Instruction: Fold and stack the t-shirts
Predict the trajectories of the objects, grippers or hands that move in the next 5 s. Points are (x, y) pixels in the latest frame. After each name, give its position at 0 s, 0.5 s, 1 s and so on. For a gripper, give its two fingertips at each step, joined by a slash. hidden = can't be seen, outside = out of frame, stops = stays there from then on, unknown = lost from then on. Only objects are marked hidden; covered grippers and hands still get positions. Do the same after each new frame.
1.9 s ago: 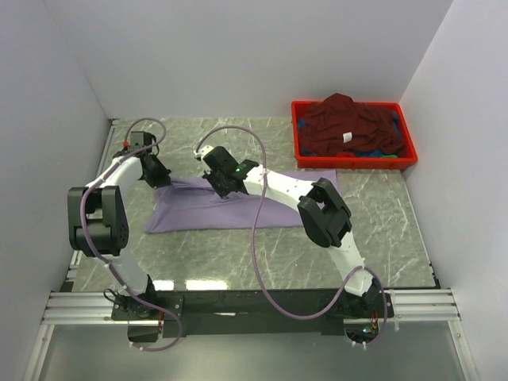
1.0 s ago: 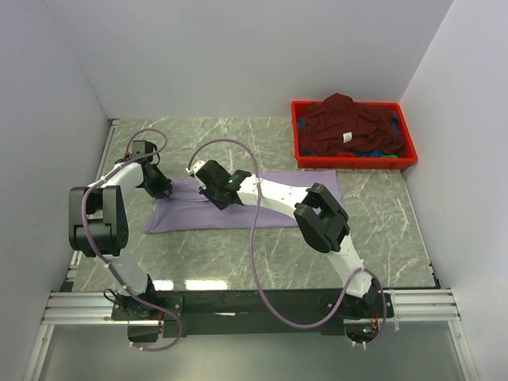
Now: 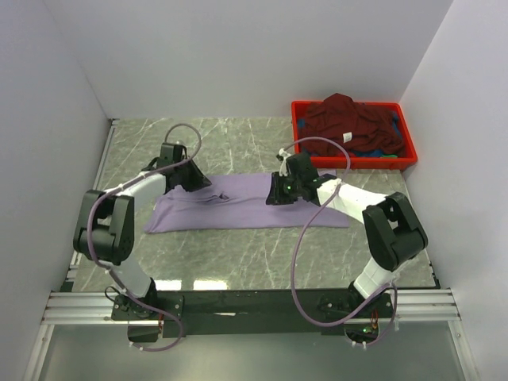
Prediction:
purple t-shirt: (248, 202) (248, 202) (248, 202) (241, 203) (229, 208) (225, 209) (226, 206) (227, 197) stops
robot's left gripper: (210, 184)/(211, 183) (213, 193)/(216, 191) (176, 205)/(181, 200) (162, 197)/(166, 193) (158, 152)/(170, 144) (153, 164)/(169, 153) (172, 177)/(185, 169) (189, 154)/(204, 148) (163, 143)/(185, 133) (150, 185)/(172, 168) (185, 245)/(207, 230)
robot's right gripper: (266, 202)/(270, 202) (271, 204)/(274, 204) (277, 204)/(283, 203) (272, 214)/(278, 212) (219, 247)/(223, 243) (247, 229)/(253, 225) (246, 242)/(253, 237) (235, 241)/(241, 237) (248, 208)/(257, 204) (276, 221)/(288, 218) (279, 242)/(289, 239)

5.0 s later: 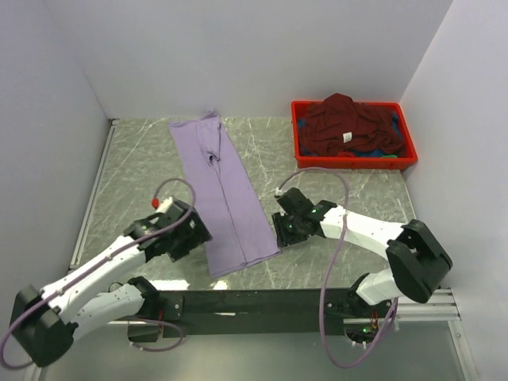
purple t-shirt: (225, 197) (225, 197) (226, 198) (226, 202) (227, 205) (224, 197) (221, 190) (218, 186) stops
robot's left gripper: (189, 252)/(210, 238) (196, 270)/(216, 259) (203, 275)/(216, 268) (210, 272)/(214, 269) (215, 283)/(215, 283) (217, 262)/(217, 262) (194, 209)/(194, 209) (187, 189)/(187, 189) (186, 188)/(186, 188) (179, 187)/(194, 178) (212, 217)/(216, 215)
robot's right gripper: (278, 245)/(287, 242) (275, 251)/(282, 249) (272, 251)/(272, 251) (273, 251)/(273, 251) (281, 262)/(281, 262) (279, 248)/(279, 248) (259, 190)/(259, 190) (247, 177)/(247, 177) (247, 174)/(247, 174) (243, 170)/(248, 169) (231, 188)/(234, 188)

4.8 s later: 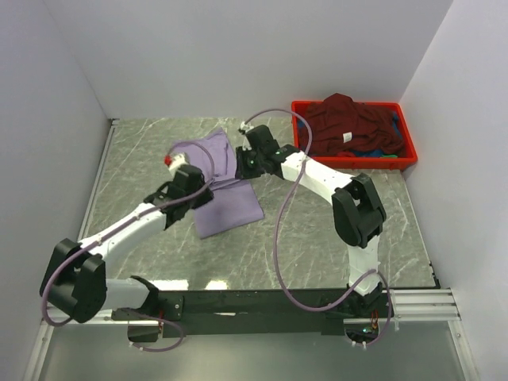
robot's left gripper: (205, 196)/(211, 193) (212, 224)/(216, 223) (208, 228)/(213, 226) (209, 208)/(213, 205) (204, 233)/(208, 230) (191, 231)/(198, 224) (183, 237)/(198, 225) (186, 239)/(203, 228) stops
robot's right gripper: (235, 178)/(239, 177) (226, 193)/(229, 193) (213, 154)/(219, 154) (235, 200)/(239, 201) (254, 215)/(258, 218) (220, 223)/(223, 224) (224, 226)/(228, 227) (259, 214)/(269, 213) (259, 217)/(269, 215) (258, 219)/(265, 217) (260, 218)/(260, 218)

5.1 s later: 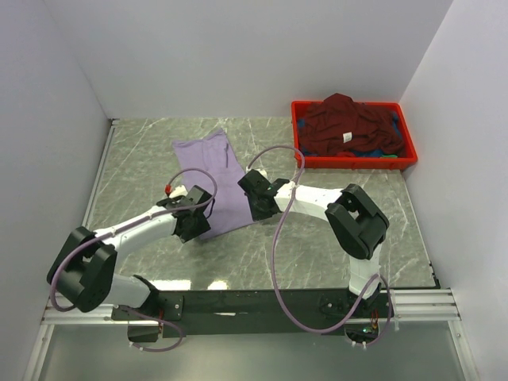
purple t-shirt: (217, 184) (217, 184) (222, 196) (233, 226) (236, 225) (232, 217) (230, 210) (229, 207) stops
robot's left gripper: (192, 237)/(204, 230) (196, 239)/(205, 235) (204, 235)/(204, 235) (211, 270)/(211, 270) (215, 262)/(215, 262) (197, 208)/(197, 208) (195, 196)/(195, 196) (191, 192)/(195, 190) (188, 191)/(203, 181) (202, 187)/(210, 180) (194, 173)/(207, 163)
robot's right gripper: (260, 218)/(260, 218) (260, 218)/(260, 218) (260, 218)/(260, 218) (275, 257)/(275, 257) (282, 250)/(282, 250) (264, 194)/(264, 194) (255, 178)/(255, 178) (251, 176)/(255, 175) (245, 168)/(253, 167) (231, 175)/(237, 177) (237, 173)/(243, 176)

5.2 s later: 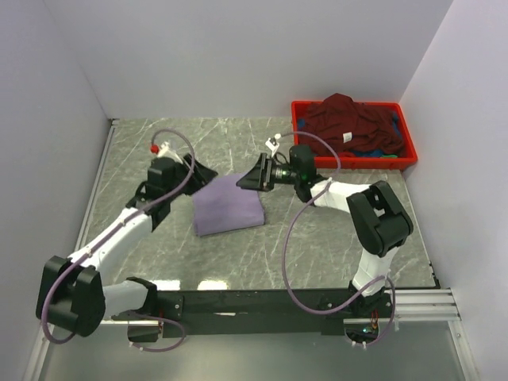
purple t-shirt: (228, 205) (228, 206) (228, 206) (228, 206) (228, 206) (228, 206) (228, 205) (233, 204) (257, 208) (279, 210) (279, 210)
robot's left gripper: (206, 179)/(216, 173) (202, 224)/(207, 219) (190, 221)/(198, 213) (186, 232)/(195, 221) (189, 224)/(199, 215) (191, 228)/(201, 220) (202, 228)/(203, 227) (204, 228)/(206, 226) (236, 235)/(241, 233) (226, 234)/(246, 226) (168, 208)/(186, 194)
robot's right gripper: (236, 183)/(240, 186) (245, 216)/(248, 220) (224, 204)/(227, 207) (207, 223)/(211, 227) (228, 204)/(232, 207) (255, 209)/(265, 210) (256, 211)/(265, 212) (256, 215)/(259, 215) (292, 218)/(292, 218) (304, 209)/(318, 210) (249, 220)/(264, 214)

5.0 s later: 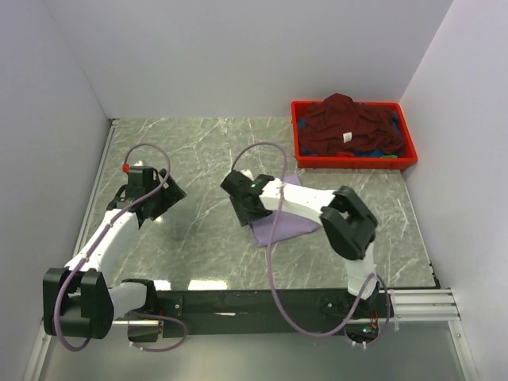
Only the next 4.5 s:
purple t-shirt: (279, 210) (279, 210) (314, 206) (346, 203) (364, 202) (374, 201) stops
robot's left gripper: (167, 208)/(185, 194) (162, 210)/(180, 196) (162, 210)/(179, 196) (159, 209)/(176, 194) (158, 208)/(174, 192) (158, 208)/(174, 192) (158, 208)/(174, 192) (156, 209)/(173, 192) (113, 189)/(136, 167) (87, 215)/(109, 189)
robot's right gripper: (249, 222)/(263, 216) (256, 222)/(256, 222) (305, 210)/(305, 210) (322, 206)/(322, 206) (343, 206)/(343, 206) (351, 202)/(351, 202) (355, 203)/(355, 203) (335, 179)/(352, 176) (371, 172)/(400, 179) (366, 196)/(395, 200)

